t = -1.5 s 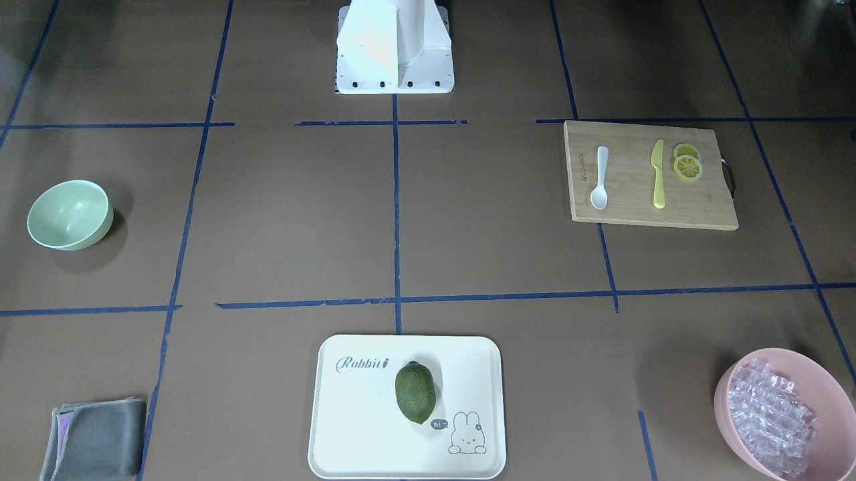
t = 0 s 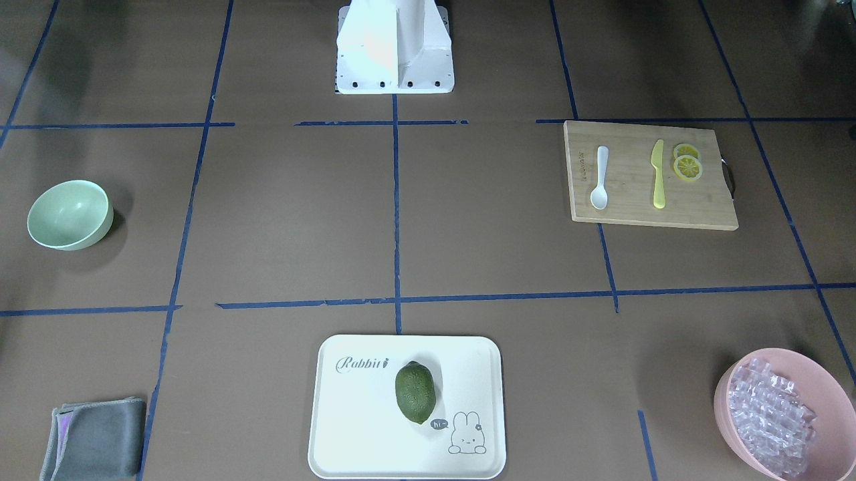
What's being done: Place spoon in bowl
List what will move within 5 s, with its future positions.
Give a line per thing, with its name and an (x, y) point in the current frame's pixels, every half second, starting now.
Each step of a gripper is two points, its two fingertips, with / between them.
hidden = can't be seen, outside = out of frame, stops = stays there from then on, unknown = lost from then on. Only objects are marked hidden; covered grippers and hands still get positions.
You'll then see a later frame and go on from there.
light green bowl: (70, 215) (75, 216) (81, 217) (86, 218) (208, 191) (330, 172) (386, 188) (393, 197) stops
robot's left gripper: outside/(853, 135) outside/(853, 137) outside/(853, 137) outside/(852, 136) outside/(847, 134) outside/(824, 138) outside/(817, 140) (846, 157)/(797, 144) (760, 177)/(713, 164) (657, 186)/(613, 174) (625, 187)/(587, 175)
robot's right gripper: outside (34, 212)/outside (61, 220)/(18, 227) (56, 226)/(53, 227) (157, 201)/(155, 201) (308, 175)/(305, 175) (360, 193)/(358, 193) (367, 197)/(363, 196) (371, 189)/(343, 189) (297, 169)/(251, 168) (272, 171)/(226, 171)

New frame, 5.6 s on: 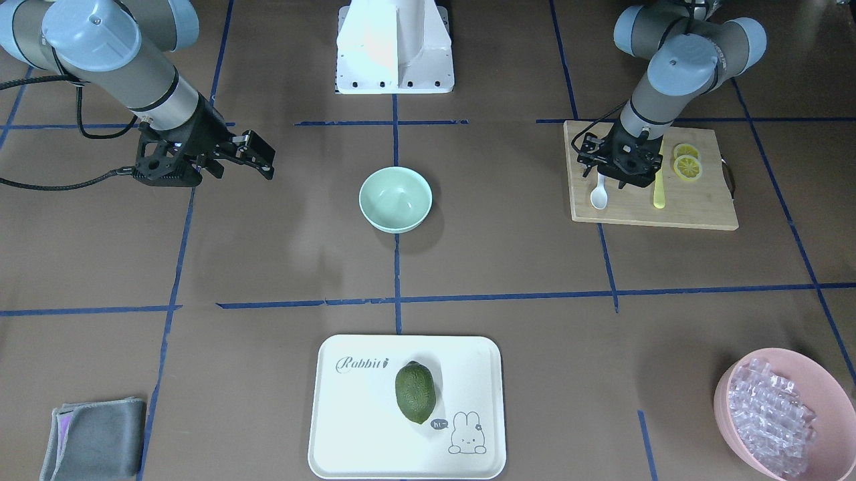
white plastic spoon: (601, 179) (601, 179) (601, 179) (599, 178) (595, 176) (591, 174) (561, 174) (487, 179) (425, 176) (410, 180) (402, 185)
robot's left gripper: (619, 186)/(586, 176) (618, 186)/(587, 176) (618, 186)/(589, 177) (604, 179)/(590, 175) (595, 173)/(590, 172) (593, 170)/(589, 169) (576, 168)/(572, 166) (493, 175)/(489, 174) (424, 164)/(420, 163) (406, 166)/(402, 165) (402, 170)/(396, 168)
robot's right gripper: (271, 175)/(224, 174) (271, 175)/(225, 174) (271, 175)/(225, 174) (272, 174)/(226, 174) (272, 173)/(226, 173) (272, 172)/(226, 172) (260, 173)/(214, 172) (205, 177)/(158, 176) (174, 181)/(125, 181) stops

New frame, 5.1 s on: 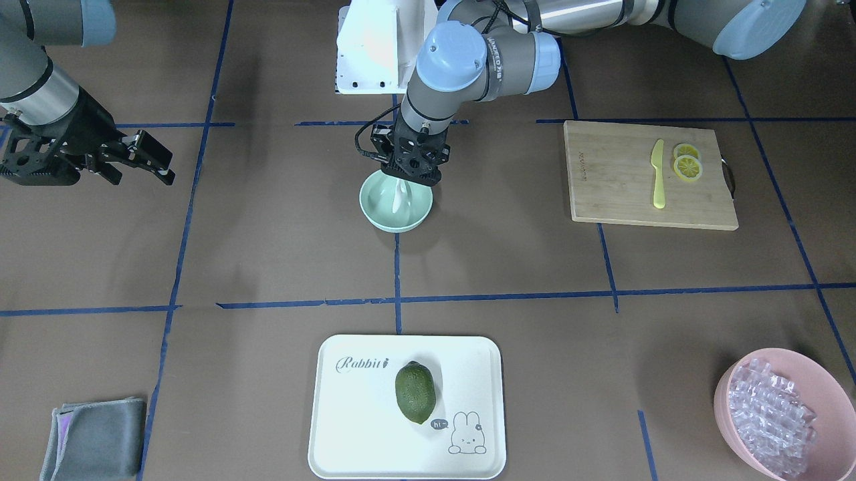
robot's left gripper: (403, 170)/(395, 168) (420, 184)/(390, 176) (495, 199)/(461, 191) (672, 224)/(632, 212) outside/(826, 183) outside outside outside outside outside outside
robot's right gripper: (171, 181)/(122, 181) (163, 179)/(114, 179) (88, 179)/(35, 181) outside outside outside outside outside outside outside outside

